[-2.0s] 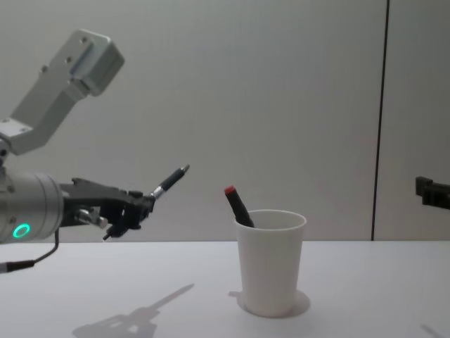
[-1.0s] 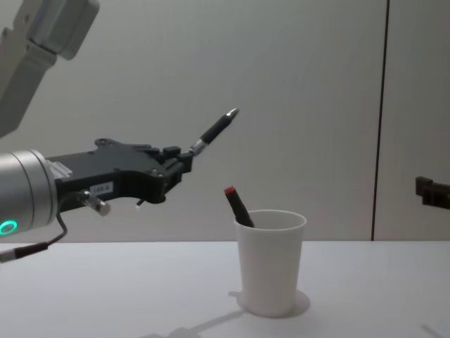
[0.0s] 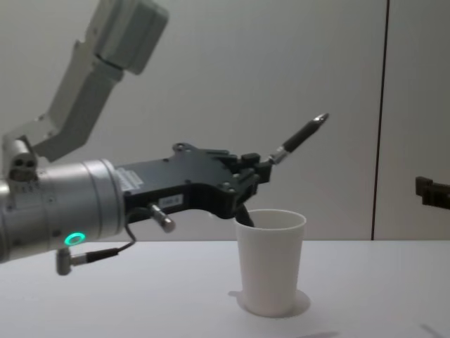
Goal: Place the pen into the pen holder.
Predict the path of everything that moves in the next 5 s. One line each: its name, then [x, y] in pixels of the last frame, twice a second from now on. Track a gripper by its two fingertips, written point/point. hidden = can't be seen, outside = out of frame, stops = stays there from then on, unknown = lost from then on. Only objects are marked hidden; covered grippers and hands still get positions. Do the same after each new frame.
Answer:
black and silver ballpoint pen: [274, 159] [303, 163] [321, 165] [329, 165] stops
left gripper: [266, 170]/[253, 160] [296, 173]/[283, 162] [317, 173]/[304, 162] [325, 172]/[313, 162] [328, 172]/[316, 161] stops
right gripper: [420, 185]/[425, 189] [420, 185]/[425, 189] [420, 185]/[425, 189] [419, 185]/[425, 189] [418, 184]/[425, 189] [416, 173]/[427, 182] [415, 158]/[430, 169] [417, 152]/[437, 166] [420, 143]/[443, 164] [419, 135]/[444, 163] [404, 132]/[425, 164]

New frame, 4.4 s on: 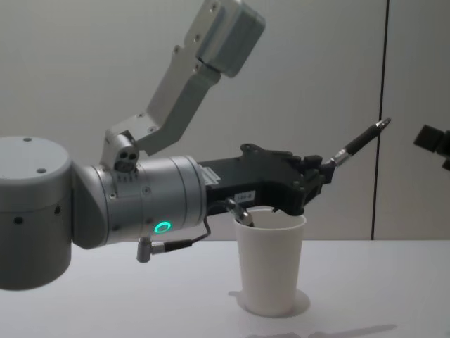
right gripper: [422, 136]/[448, 163] [407, 133]/[428, 164] [393, 130]/[409, 164] [372, 129]/[387, 165] [347, 132]/[364, 168] [336, 131]/[353, 166] [339, 127]/[353, 161] [345, 126]/[360, 161] [350, 126]/[363, 160] [351, 124]/[361, 153] [350, 123]/[358, 146]

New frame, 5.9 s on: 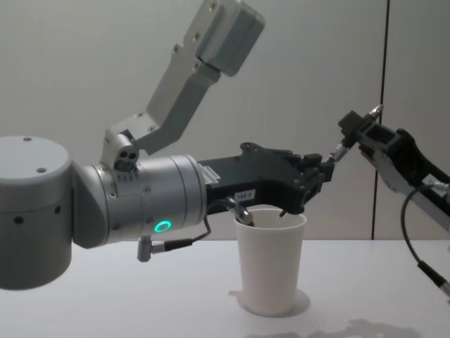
black and silver ballpoint pen: [332, 160] [337, 154] [346, 149] [354, 144] [364, 138] [376, 130] [388, 122] [390, 121] [377, 123] [363, 131] [351, 138]
left gripper: [329, 170]/[316, 160] [334, 175]/[314, 161] [341, 179]/[308, 157] [348, 184]/[302, 153] [353, 187]/[297, 150] stops
right gripper: [345, 122]/[353, 132] [351, 115]/[356, 125] [358, 110]/[364, 119] [365, 105]/[371, 114] [373, 99]/[379, 107] [382, 89]/[387, 95] [391, 78]/[396, 82] [393, 78]/[398, 82] [381, 82]/[386, 85] [367, 90]/[372, 94] [354, 99]/[359, 103]

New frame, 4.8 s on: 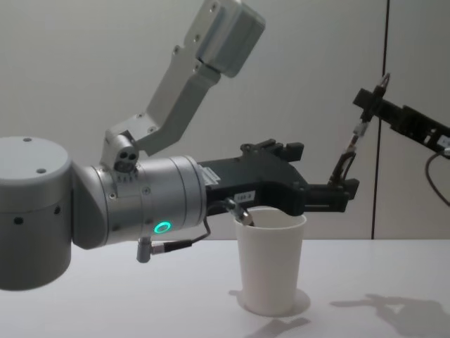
black and silver ballpoint pen: [356, 137] [345, 140] [334, 144] [322, 151] [313, 154] [309, 155] [307, 156] [304, 161] [301, 170] [296, 215] [275, 240]
right gripper: [359, 97]/[364, 101] [347, 102]/[352, 105] [335, 108]/[340, 111] [322, 116]/[326, 120] [312, 120]/[316, 123] [307, 120]/[312, 124] [305, 121]/[310, 124] [302, 126]/[306, 129] [298, 135]/[303, 136] [293, 141]/[306, 141] [287, 140]/[309, 142]

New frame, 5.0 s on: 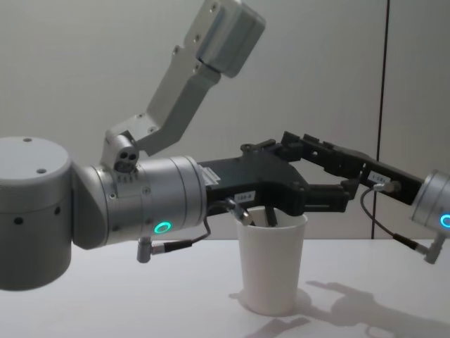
left gripper: [353, 187]/[297, 150] [353, 187]/[297, 150] [353, 187]/[297, 150] [353, 187]/[297, 150] [353, 187]/[297, 150] [353, 187]/[297, 150] [353, 187]/[297, 150] [340, 184]/[284, 149] [304, 176]/[246, 147] [269, 172]/[209, 147] [250, 171]/[188, 148]
right gripper: [287, 140]/[309, 142] [292, 134]/[321, 137] [309, 126]/[340, 129] [329, 120]/[361, 123] [353, 126]/[391, 125] [374, 140]/[417, 137] [386, 150]/[431, 146] [389, 159]/[437, 154] [386, 173]/[441, 166] [386, 181]/[446, 174] [387, 183]/[448, 174]

